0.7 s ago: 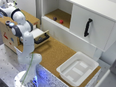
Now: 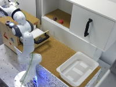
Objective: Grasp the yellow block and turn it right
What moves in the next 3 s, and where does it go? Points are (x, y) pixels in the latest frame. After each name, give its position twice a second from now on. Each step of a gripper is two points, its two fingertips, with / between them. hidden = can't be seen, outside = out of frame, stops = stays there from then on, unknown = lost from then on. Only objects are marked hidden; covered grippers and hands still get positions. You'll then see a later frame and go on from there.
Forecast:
gripper: (11, 12)/(5, 15) (19, 12)/(14, 15) (25, 14)/(19, 17) (28, 17)/(23, 19) (30, 18)/(24, 20) (29, 19)/(25, 20) (27, 18)/(25, 19)

